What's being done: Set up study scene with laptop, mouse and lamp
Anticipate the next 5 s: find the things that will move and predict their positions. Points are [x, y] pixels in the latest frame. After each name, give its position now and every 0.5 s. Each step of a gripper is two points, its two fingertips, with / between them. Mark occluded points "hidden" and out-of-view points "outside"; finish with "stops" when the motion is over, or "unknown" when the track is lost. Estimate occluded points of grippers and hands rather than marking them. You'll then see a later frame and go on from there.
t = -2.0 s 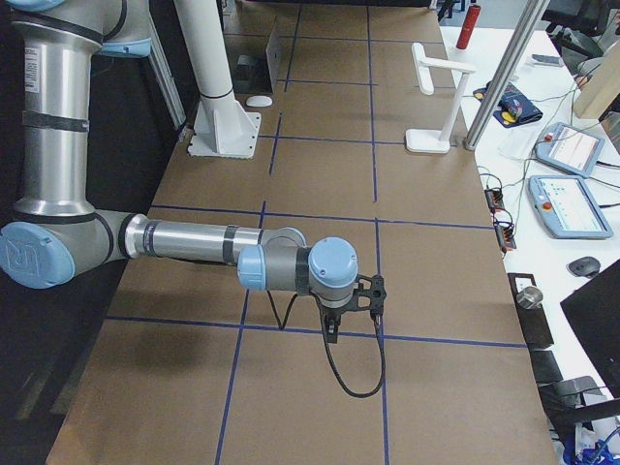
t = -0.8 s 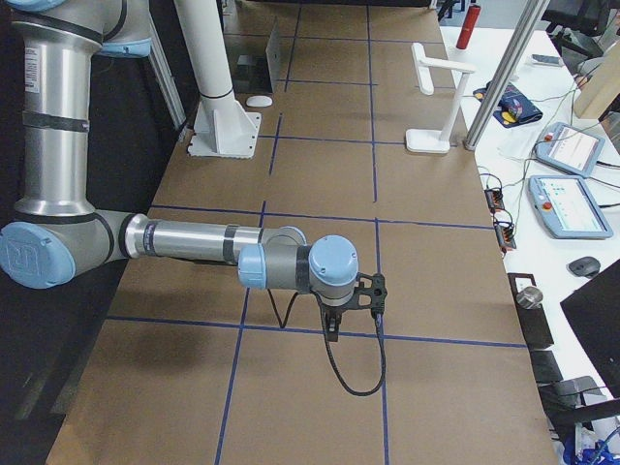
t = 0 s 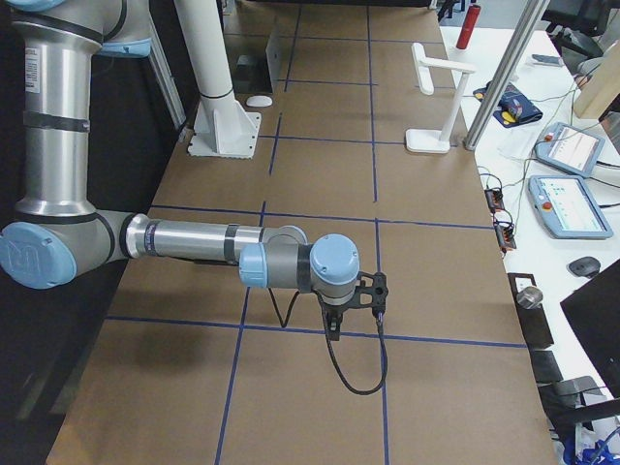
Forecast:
robot's left gripper: outside outside outside outside/[320, 2] [293, 6]/[306, 13] [281, 17]/[297, 23] [276, 13]/[293, 20] [263, 18]/[280, 27] [261, 20]/[279, 28] [263, 24]/[280, 32] [261, 34]/[278, 42]
robot's right gripper: [337, 294]/[335, 330] [338, 294]/[335, 329] [340, 292]/[337, 327] [345, 286]/[344, 321] [347, 283]/[345, 319] [348, 282]/[346, 317] [350, 276]/[347, 311] stops

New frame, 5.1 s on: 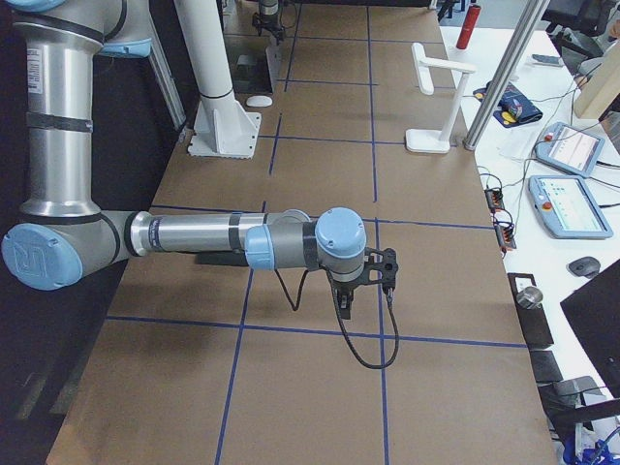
grey laptop: [260, 63] [260, 63] [261, 63] [262, 62] [285, 65] [309, 68] [331, 75] [346, 90] [346, 110] [347, 122] [348, 126]
robot's left gripper: [261, 34]/[278, 43] [261, 36]/[277, 43] [271, 37]/[277, 39] [280, 34]/[281, 34] [294, 26]/[296, 27] [323, 23]/[324, 23] [353, 36]/[354, 37] [370, 49]/[371, 49] [372, 70]/[373, 70] [371, 87]/[372, 87] [372, 90]/[374, 90]

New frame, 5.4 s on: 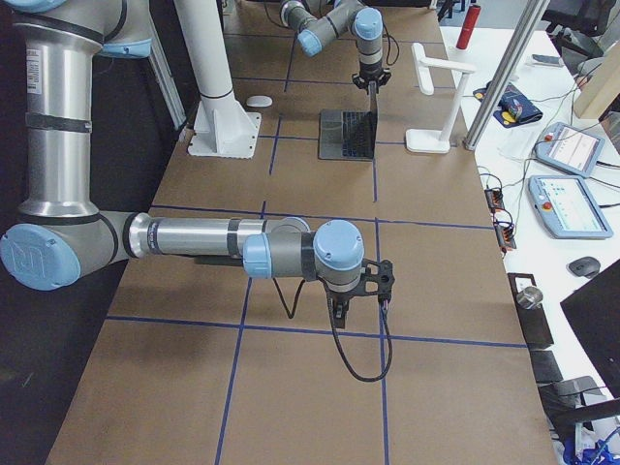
robot's left gripper: [369, 91]/[377, 89] [361, 86]/[384, 83] [356, 80]/[379, 78] [333, 68]/[352, 72] [312, 60]/[325, 69] [297, 54]/[306, 64] [292, 52]/[299, 63] [289, 54]/[295, 65] stops
robot's right gripper: [345, 282]/[341, 318] [344, 284]/[340, 319] [344, 284]/[340, 319] [348, 280]/[342, 314] [344, 270]/[339, 303] [319, 252]/[315, 282] [291, 238]/[285, 266] [277, 238]/[269, 264] [257, 240]/[249, 265] [244, 242]/[236, 266] [235, 244]/[228, 268]

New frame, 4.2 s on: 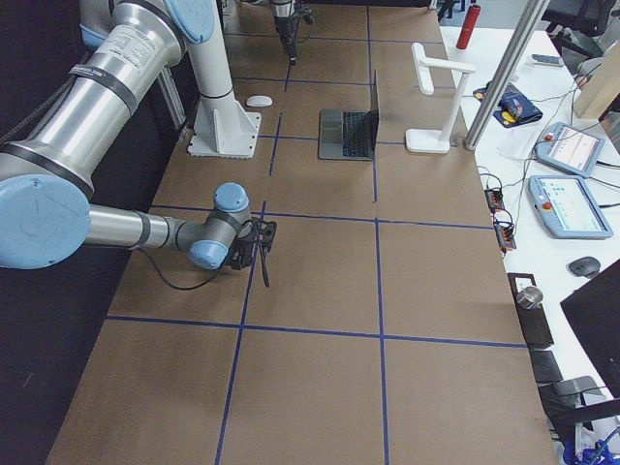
black mouse pad: [225, 251] [225, 251] [225, 251] [225, 249] [226, 245] [251, 226] [277, 206] [303, 188] [328, 177] [341, 174] [344, 178]
robot's right gripper: [250, 241]/[242, 266] [239, 243]/[231, 267] [233, 245]/[225, 269] [231, 251]/[226, 265] [231, 254]/[231, 254] [246, 231]/[246, 231] [276, 211]/[275, 212] [307, 183]/[307, 184] [332, 171]/[332, 172] [348, 172]/[348, 172] [350, 171]/[349, 173]

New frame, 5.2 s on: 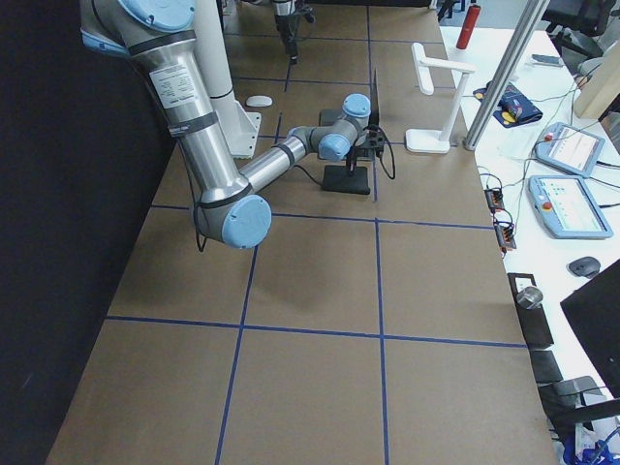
robot's left gripper: [289, 53]/[294, 63] [284, 57]/[287, 68] [273, 75]/[273, 86] [263, 83]/[263, 95] [257, 89]/[257, 101] [257, 91]/[257, 104] [258, 93]/[258, 105] [264, 92]/[263, 105] stops
robot's right gripper: [350, 167]/[350, 175] [359, 159]/[356, 179] [364, 158]/[361, 178] [364, 160]/[363, 181] [366, 163]/[367, 184] stops

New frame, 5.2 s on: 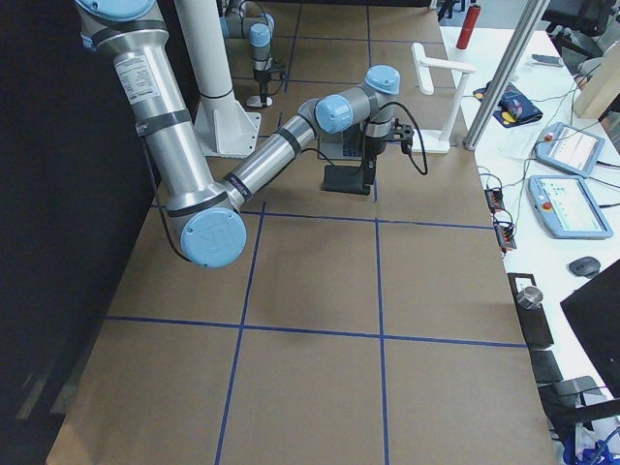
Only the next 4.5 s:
white computer mouse: [259, 101] [272, 98] [284, 94] [297, 98] [311, 120] hidden hidden hidden hidden hidden
robot's left gripper: [266, 96]/[265, 107] [268, 97]/[267, 104] [285, 89]/[285, 96] [308, 90]/[308, 97] [320, 114]/[321, 121] [332, 135]/[333, 142] [348, 151]/[350, 158] [356, 158]/[358, 165] stops
robot's right gripper: [366, 167]/[366, 188] [366, 168]/[366, 189] [368, 172]/[369, 193] [368, 206]/[374, 230] [355, 238]/[362, 268] [344, 251]/[350, 282] stops

